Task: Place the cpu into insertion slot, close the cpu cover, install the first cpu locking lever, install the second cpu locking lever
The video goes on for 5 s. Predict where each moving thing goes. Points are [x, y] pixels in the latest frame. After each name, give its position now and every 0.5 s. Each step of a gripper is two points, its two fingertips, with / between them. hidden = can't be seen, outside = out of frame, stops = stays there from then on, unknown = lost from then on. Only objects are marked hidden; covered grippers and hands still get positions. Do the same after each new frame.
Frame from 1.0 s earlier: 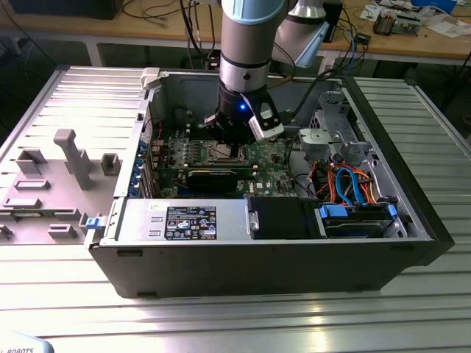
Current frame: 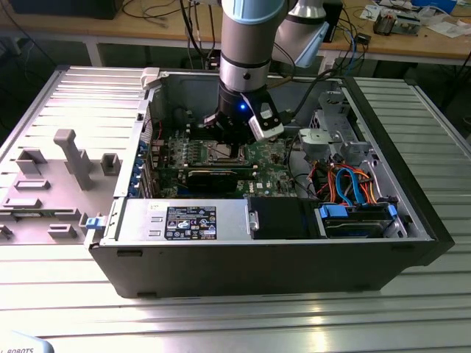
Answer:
metal cpu locking lever: [237, 155] [236, 156] [235, 156] [232, 157] [230, 158] [228, 158] [228, 158] [227, 159] [225, 160] stops
gripper: [234, 154]/[234, 154] [234, 154]/[234, 154] [231, 154]/[231, 154] [223, 156]/[223, 156] [220, 157]/[220, 157] [219, 157]/[219, 157] [219, 157]/[219, 157] [216, 157]/[216, 157] [211, 158]/[211, 158] stops

